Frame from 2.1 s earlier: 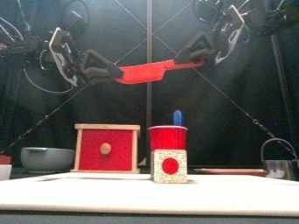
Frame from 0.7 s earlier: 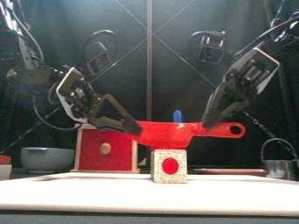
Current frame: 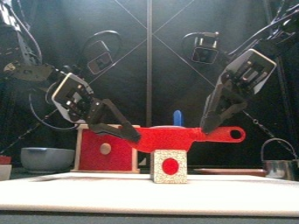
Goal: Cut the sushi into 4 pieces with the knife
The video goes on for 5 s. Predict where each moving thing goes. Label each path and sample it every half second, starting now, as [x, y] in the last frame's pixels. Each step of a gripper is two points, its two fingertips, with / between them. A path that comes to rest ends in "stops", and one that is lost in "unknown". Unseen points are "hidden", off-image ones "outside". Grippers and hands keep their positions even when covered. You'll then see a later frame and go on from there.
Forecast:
red plastic knife: [178, 138] [177, 136] [176, 131] [178, 128] [181, 133] [184, 145] [186, 157] [188, 155] [189, 144] [190, 138] [190, 161]
toy sushi roll: [169, 166] [170, 166] [173, 166] [174, 166] stops
robot's left gripper: [128, 129]/[128, 128] [126, 131]/[126, 131] [126, 126]/[126, 125] [128, 121]/[128, 120] [129, 124]/[129, 124] [129, 138]/[129, 138] [126, 157]/[126, 157] [133, 135]/[133, 134] [130, 117]/[130, 117] [129, 126]/[129, 126] [124, 160]/[124, 160]
robot's right gripper: [202, 118]/[202, 119] [201, 110]/[200, 111] [199, 101]/[198, 102] [205, 102]/[204, 103] [209, 111]/[209, 112] [214, 134]/[213, 135] [211, 148]/[210, 148] [205, 130]/[205, 131] [214, 107]/[213, 108] [215, 116]/[213, 117] [217, 143]/[216, 143]

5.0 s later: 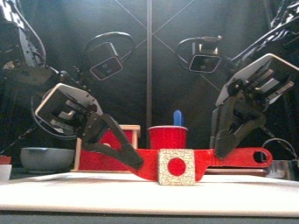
red plastic knife: [190, 162] [190, 163] [187, 139] [190, 129] [192, 132] [191, 131] [191, 130] [191, 129] [192, 136] [196, 164] [188, 163]
robot's left gripper: [124, 162]/[124, 162] [130, 155]/[130, 155] [130, 113]/[130, 113] [127, 117]/[127, 117] [125, 129]/[125, 128] [125, 120]/[124, 120] [124, 114]/[123, 114] [123, 112]/[122, 112] [124, 127]/[123, 127] [123, 171]/[123, 171] [122, 155]/[121, 155]
robot's right gripper: [217, 143]/[216, 144] [211, 143]/[210, 144] [213, 105]/[212, 106] [218, 110]/[216, 111] [218, 115]/[217, 116] [216, 113]/[215, 114] [217, 110]/[216, 111] [218, 108]/[216, 110] [218, 116]/[217, 117] [223, 148]/[221, 148] [210, 144]/[209, 145]

